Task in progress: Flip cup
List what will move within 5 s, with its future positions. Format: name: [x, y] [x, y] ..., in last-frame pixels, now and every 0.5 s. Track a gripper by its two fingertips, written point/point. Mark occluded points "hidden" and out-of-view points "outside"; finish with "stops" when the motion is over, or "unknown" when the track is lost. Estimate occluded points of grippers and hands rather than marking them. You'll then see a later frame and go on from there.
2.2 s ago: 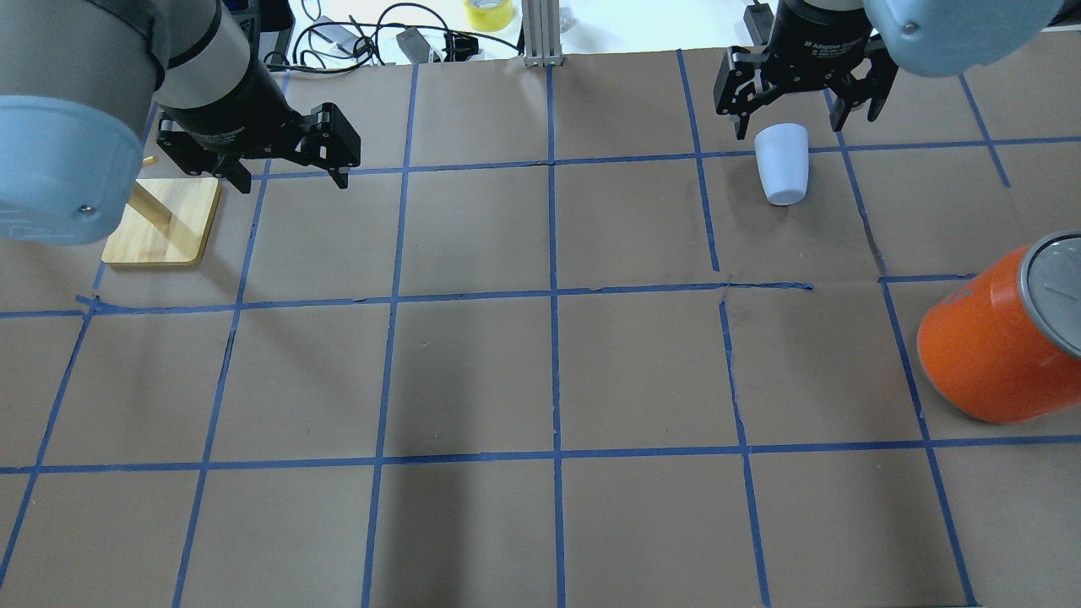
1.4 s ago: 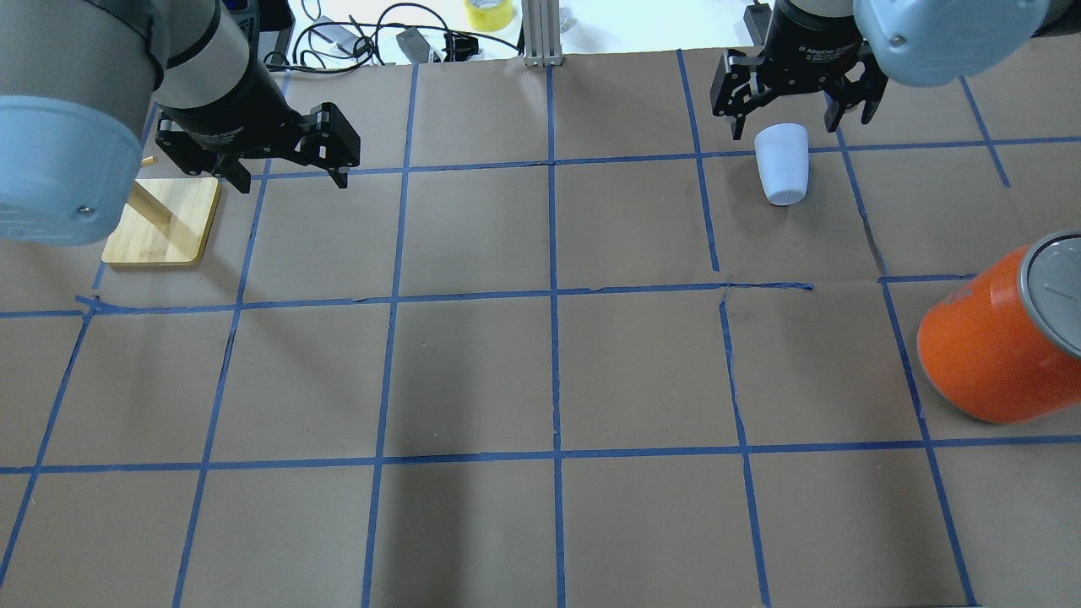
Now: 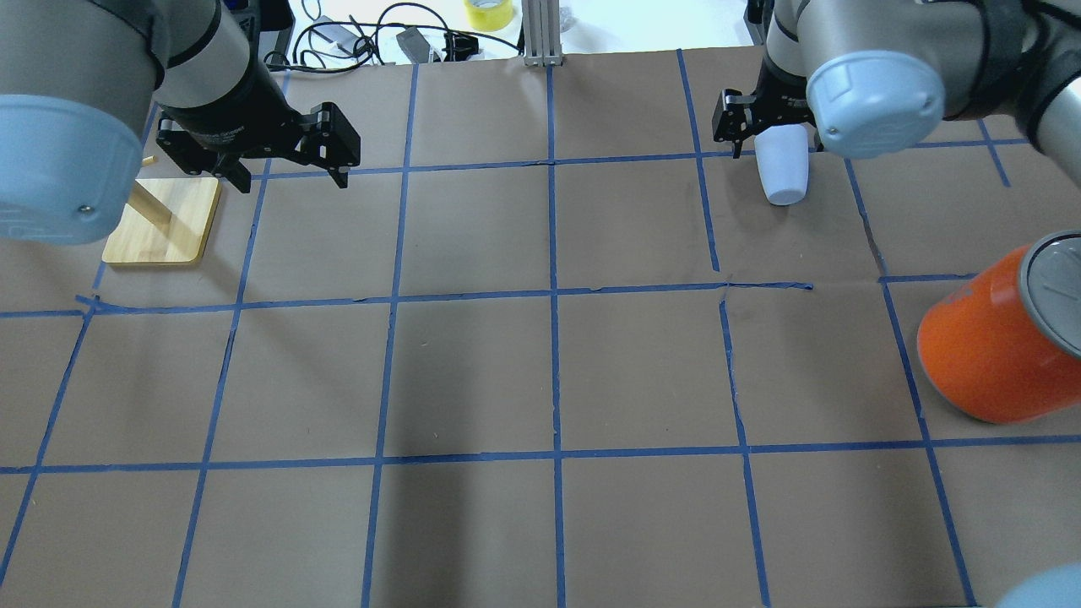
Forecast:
pale blue cup: [782, 164] [782, 164] [782, 164] [775, 155] [766, 144] [758, 133] [655, 144] [538, 167] [484, 196] [483, 211] [482, 225]
robot's left gripper: [252, 186]/[341, 180] [252, 186]/[341, 180] [252, 186]/[340, 180] [252, 186]/[340, 180] [252, 186]/[340, 180] [252, 186]/[340, 180] [252, 186]/[340, 180] [253, 187]/[342, 182] [254, 186]/[342, 181] [243, 190]/[327, 177] [251, 215]/[319, 189]
robot's right gripper: [738, 150]/[813, 145] [717, 149]/[781, 145] [738, 163]/[798, 165] [761, 174]/[819, 177] [763, 170]/[816, 173] [749, 148]/[795, 150] [632, 145]/[676, 130] [528, 192]/[555, 155] [486, 226]/[491, 181] [487, 248]/[484, 204] [492, 261]/[488, 217]

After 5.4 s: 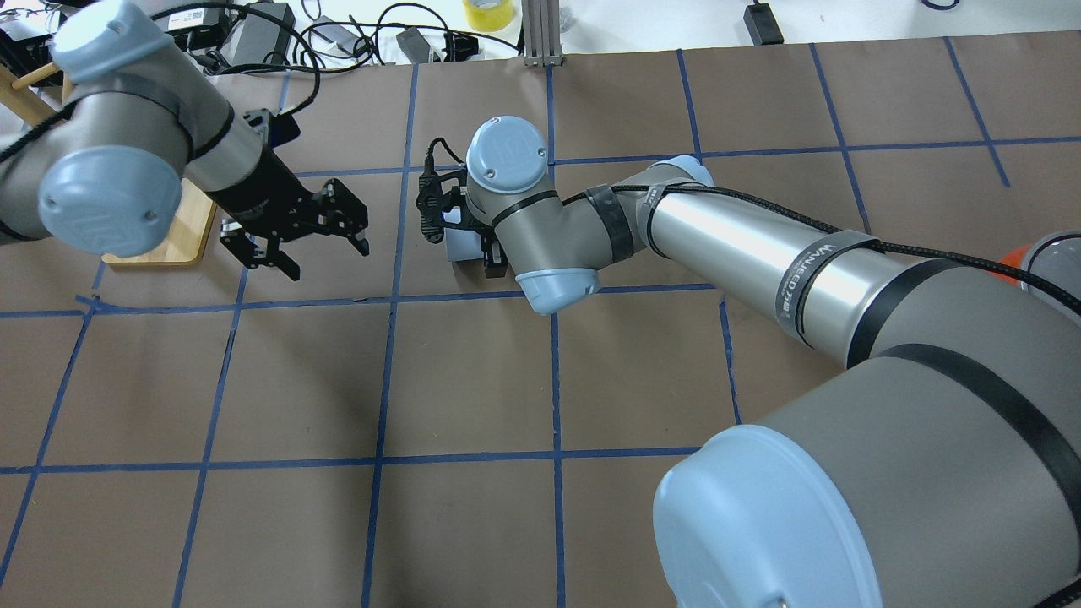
pale blue cup: [481, 238] [481, 241] [481, 246] [482, 248] [483, 248] [486, 245] [424, 225] [338, 199] [314, 199] [310, 207] [309, 209]
robot's left gripper: [301, 275]/[365, 251] [328, 278]/[387, 256] [363, 239]/[410, 213] [413, 241]/[449, 212] [452, 256]/[478, 224] [481, 234]/[484, 229] [450, 194]/[453, 192] [355, 182]/[358, 181] [314, 197]/[318, 197] [314, 202]/[318, 202] [306, 199]/[329, 198]
robot's right gripper: [490, 259]/[487, 204] [507, 223]/[516, 164] [610, 163]/[648, 116] [692, 131]/[756, 106] [719, 142]/[796, 131] [731, 141]/[814, 146] [741, 172]/[828, 171] stops

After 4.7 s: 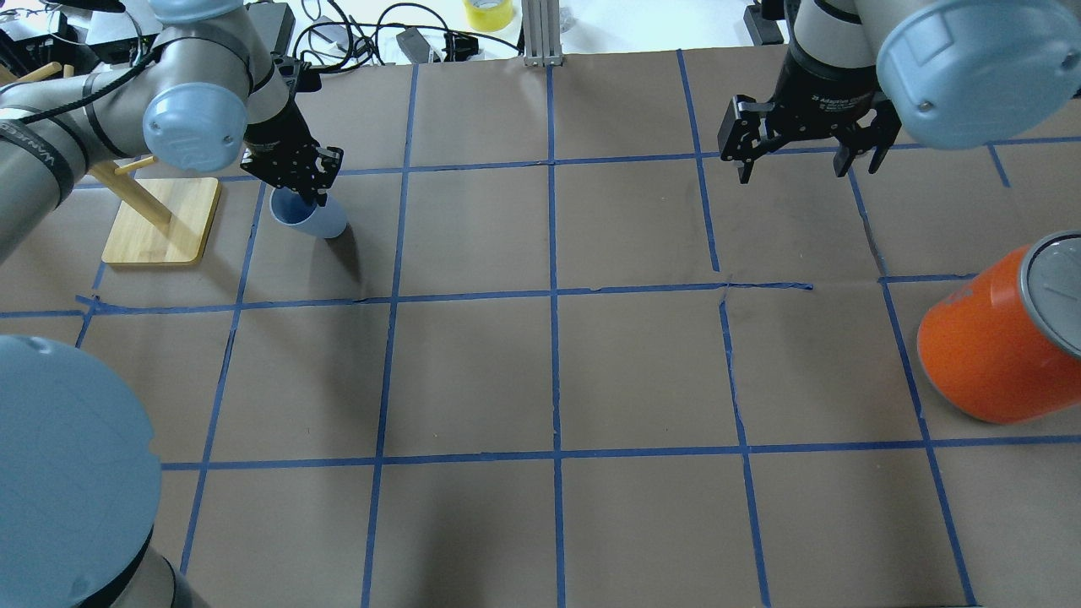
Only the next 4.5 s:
robot's left gripper: [313, 201]/[320, 201] [293, 186]/[339, 186] [261, 151]/[337, 152] [257, 196]/[344, 205] [264, 222]/[352, 227] [246, 201]/[335, 201] [238, 195]/[327, 193] stops

